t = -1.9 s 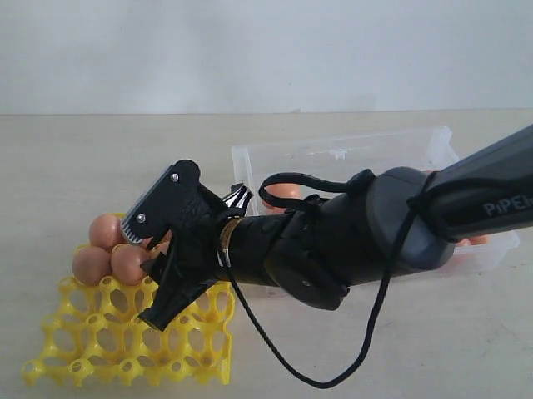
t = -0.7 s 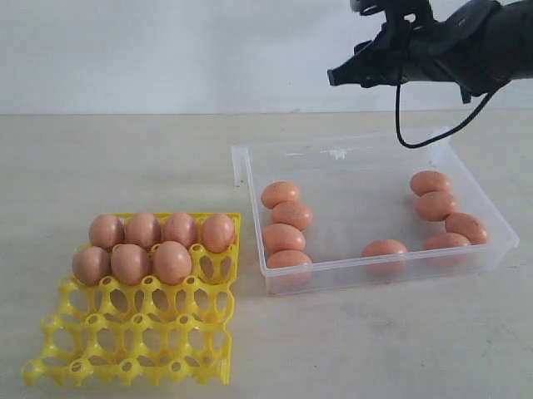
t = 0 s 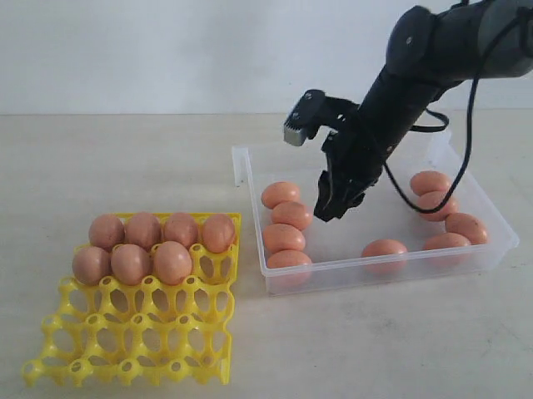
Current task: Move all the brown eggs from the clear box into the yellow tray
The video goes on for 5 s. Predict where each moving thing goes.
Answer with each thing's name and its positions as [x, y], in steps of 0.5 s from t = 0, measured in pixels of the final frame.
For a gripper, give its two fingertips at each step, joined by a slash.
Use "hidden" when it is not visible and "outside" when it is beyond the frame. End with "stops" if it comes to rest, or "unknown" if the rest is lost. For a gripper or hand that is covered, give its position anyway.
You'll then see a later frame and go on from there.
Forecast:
brown egg: [291, 215] [299, 216] [309, 218] [316, 224] [319, 229] [316, 223] hidden hidden [311, 213] [311, 201] [278, 165]
brown egg: [281, 195] [277, 191] [274, 187] [283, 191] [304, 199] hidden [344, 196] [343, 196] [341, 196] [337, 196] [335, 195]
brown egg: [284, 239] [284, 239] [284, 239] [284, 239] [284, 239] [281, 235] [274, 228] [269, 221] [267, 213] stops
brown egg: [289, 267] [289, 267] [289, 267] [289, 267] [289, 267] [285, 263] [277, 255] [273, 252] stops
clear plastic box: [369, 211] [369, 211] [369, 211] [369, 211] [369, 211] [367, 209] [363, 205] stops
robot's right gripper: [320, 213]/[328, 194] [281, 217]/[284, 195] [284, 230]/[288, 208] [296, 200]/[308, 180] [313, 222]/[325, 202] [311, 231]/[325, 213] [301, 221]/[315, 203] [294, 227]/[317, 199] [290, 218]/[314, 192] [295, 215]/[313, 197] [278, 144]/[305, 133]

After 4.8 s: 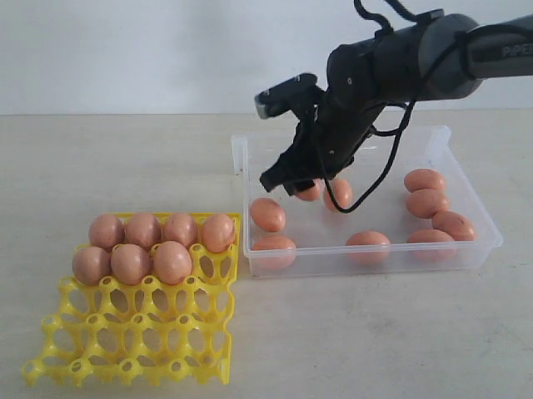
brown egg: [307, 185] [219, 125] [179, 214] [202, 250] [204, 265] hidden [201, 260] [191, 258] [191, 261] [197, 267] [197, 267]
brown egg: [337, 195] [331, 195] [320, 194] [312, 194] [313, 194] [321, 194] [317, 194] [311, 194] stops
yellow egg tray: [140, 303] [140, 303] [140, 303] [140, 303] [140, 303] [140, 303] [140, 303] [127, 303] [122, 303] stops
robot's right gripper: [290, 188]/[313, 174] [203, 140]/[234, 124] [164, 259]/[197, 236] [191, 267]/[223, 247] [193, 268]/[223, 246] [193, 268]/[223, 246] [187, 261]/[218, 240] [175, 261]/[205, 240] [169, 280]/[211, 250] [145, 226]/[195, 195] [214, 224]/[215, 224]

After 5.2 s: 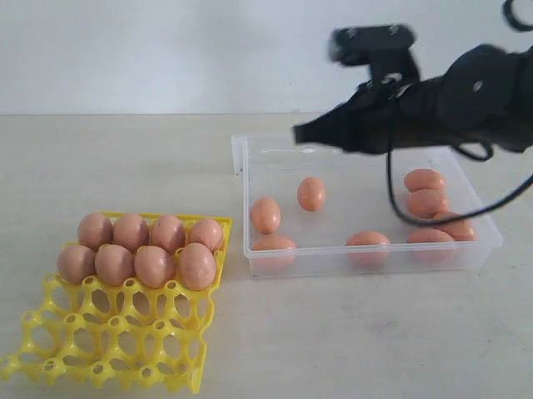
brown egg: [311, 194] [311, 194] [311, 194] [311, 194] [311, 194] [314, 194] [320, 190] [221, 185] [103, 234] [51, 266] [38, 277]
robot's right gripper: [323, 136]/[324, 136] [354, 26]/[355, 26] [315, 19]/[315, 19] [339, 158]/[339, 158] [298, 175]/[327, 175] [297, 187]/[325, 189] [300, 192]/[324, 193] [203, 127]/[238, 110] [88, 249]/[121, 229] [9, 274]/[44, 247] [19, 290]/[51, 263]

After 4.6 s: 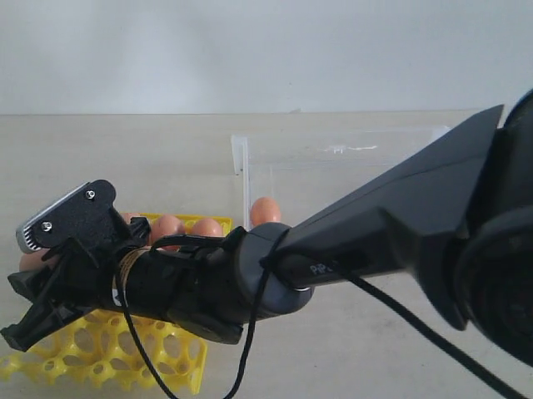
brown egg: [40, 268] [38, 279] [36, 290] [36, 297] [41, 298] [48, 299] [56, 300] [62, 300] stops
brown egg: [265, 215] [265, 215] [265, 215] [265, 215] [265, 215] [265, 215] [265, 215] [265, 215] [268, 215] [271, 214] [268, 193]
robot's right gripper: [17, 280]/[50, 253] [17, 298]/[47, 269] [14, 316]/[42, 283] [15, 316]/[43, 283] [15, 325]/[52, 279] outside/[36, 262] [27, 198]/[70, 162] [283, 197]/[305, 184] [252, 197]/[291, 187] [250, 220]/[289, 213] [252, 212]/[281, 208]

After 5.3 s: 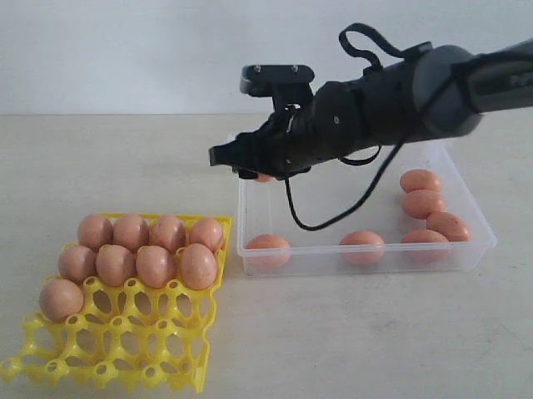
brown egg: [264, 167] [156, 193] [89, 259] [74, 286] [81, 297] [79, 296] [92, 301] [101, 304] stops
robot's right gripper: [237, 169]/[268, 166] [86, 210]/[131, 182] [57, 276]/[98, 250] [58, 309]/[95, 282] [58, 310]/[95, 283] [56, 314]/[98, 279] [31, 285]/[82, 241] [251, 136]/[269, 133] [297, 211]/[303, 177] [266, 225]/[268, 194] [242, 223]/[256, 192]

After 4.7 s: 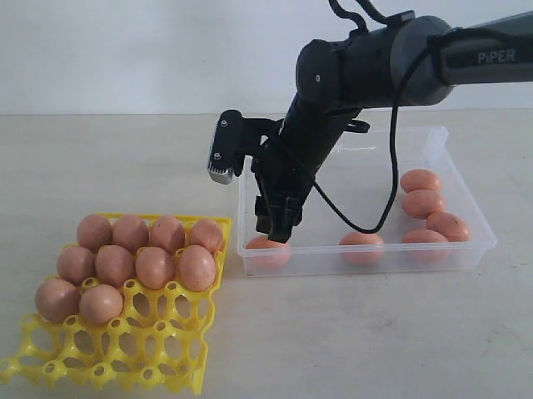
brown egg: [267, 251] [267, 251] [267, 249] [265, 239] [265, 233] hidden hidden [77, 242] [108, 284] [125, 296] [120, 295]
robot's right gripper: [262, 227]/[266, 192] [259, 243]/[274, 214] [272, 247]/[282, 215] [264, 234]/[274, 202] [267, 248]/[273, 215] [268, 254]/[268, 221] [259, 240]/[272, 217] [127, 161]/[171, 145] [93, 321]/[134, 300] [117, 307]/[157, 291] [91, 316]/[132, 292]

